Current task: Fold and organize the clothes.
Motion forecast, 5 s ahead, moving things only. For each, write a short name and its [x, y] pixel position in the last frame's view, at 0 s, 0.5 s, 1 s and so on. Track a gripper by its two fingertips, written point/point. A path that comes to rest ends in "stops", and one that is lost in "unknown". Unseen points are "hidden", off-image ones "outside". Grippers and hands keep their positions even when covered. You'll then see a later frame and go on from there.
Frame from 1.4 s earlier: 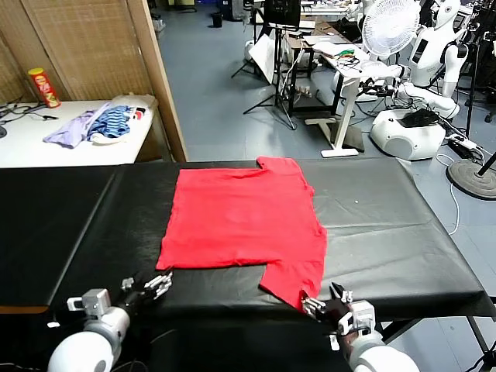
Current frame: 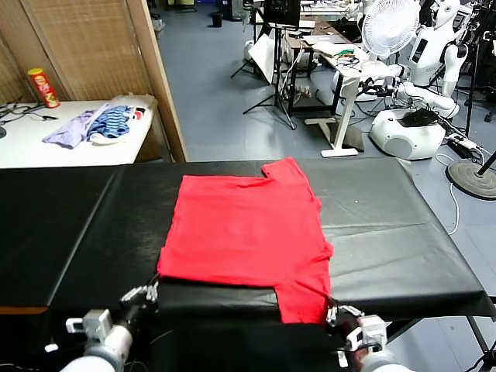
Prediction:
red T-shirt: [253, 234] [253, 227] [253, 221] [253, 214] [252, 215] [248, 216] [236, 237] [235, 242] stops
robot's left gripper: [161, 279]/[163, 279] [168, 234]/[170, 234] [175, 219]/[178, 219] [159, 232]/[185, 232] [167, 248]/[189, 246] [164, 253]/[166, 253] [144, 281]/[150, 280] [121, 282]/[156, 278] [144, 219]/[173, 218] [152, 205]/[177, 202] [160, 208]/[169, 207]
robot's right gripper: [334, 264]/[331, 265] [327, 222]/[325, 222] [332, 215]/[316, 219] [342, 238]/[314, 245] [327, 249]/[321, 250] [327, 264]/[325, 264] [328, 278]/[315, 283] [343, 235]/[313, 242] [326, 183]/[300, 188] [300, 180]/[277, 184] [286, 187]/[279, 188]

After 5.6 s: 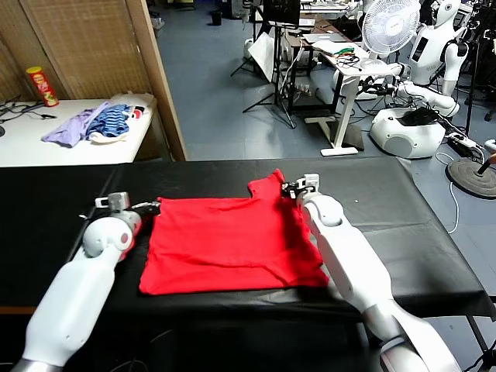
red T-shirt: [235, 241] [234, 246] [233, 253] [234, 259] [235, 261] [234, 260] [231, 257] [229, 255] [230, 255] [231, 255] [210, 253]
robot's left gripper: [160, 201]/[162, 201] [148, 216]/[150, 216] [143, 228]/[146, 228] [142, 249]/[144, 249] [132, 253]/[160, 253] [143, 238]/[170, 235] [153, 242]/[155, 242] [148, 234]/[151, 233] [133, 240]/[160, 235] [145, 256]/[162, 253] [136, 245]/[139, 245]
robot's right gripper: [283, 177]/[281, 177] [301, 201]/[299, 201] [306, 224]/[304, 224] [308, 243]/[306, 243] [330, 219]/[304, 224] [313, 218]/[292, 221] [300, 220]/[298, 220] [302, 220]/[296, 221] [320, 223]/[293, 225] [318, 222]/[291, 225] [324, 220]/[296, 223]

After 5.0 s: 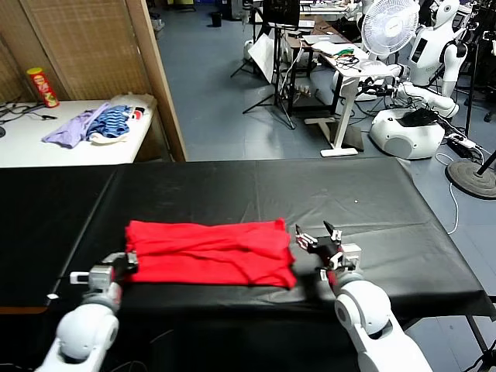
red T-shirt: [210, 253] [192, 250] [203, 248] [211, 248] [215, 250] [215, 250] [216, 249] [216, 249] [209, 248] [180, 243] [108, 228]
robot's left gripper: [136, 245]/[139, 245] [111, 230]/[114, 231] [209, 234]/[212, 234] [231, 232]/[234, 232] [225, 223]/[245, 220] [176, 231]/[204, 227] [172, 236]/[196, 230] [175, 243]/[192, 230] [182, 244]/[185, 242] [157, 237]/[159, 237] [90, 209]/[94, 210]
robot's right gripper: [324, 220]/[296, 223] [326, 221]/[297, 223] [342, 228]/[312, 229] [334, 229]/[305, 230] [302, 222]/[274, 228] [258, 222]/[233, 234] [266, 221]/[241, 233] [285, 204]/[255, 210] [294, 200]/[264, 204] [325, 215]/[295, 218] [326, 215]/[295, 218]

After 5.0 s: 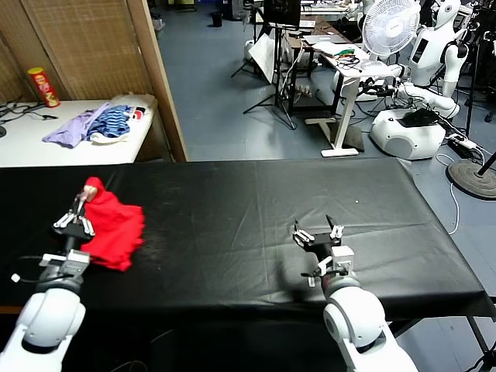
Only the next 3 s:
red T-shirt: [108, 228] [140, 236] [165, 245] [165, 245] [174, 242] [190, 238] [205, 234]
robot's left gripper: [90, 209]/[94, 210] [153, 219]/[156, 220] [205, 228]/[231, 236] [185, 215]/[217, 221] [180, 217]/[213, 222] [176, 222]/[208, 226] [164, 231]/[196, 234]
robot's right gripper: [326, 215]/[295, 218] [321, 220]/[290, 224] [278, 235]/[251, 240] [232, 242]/[207, 247] [212, 245]/[209, 246] [242, 221]/[240, 222] [290, 205]/[267, 220]

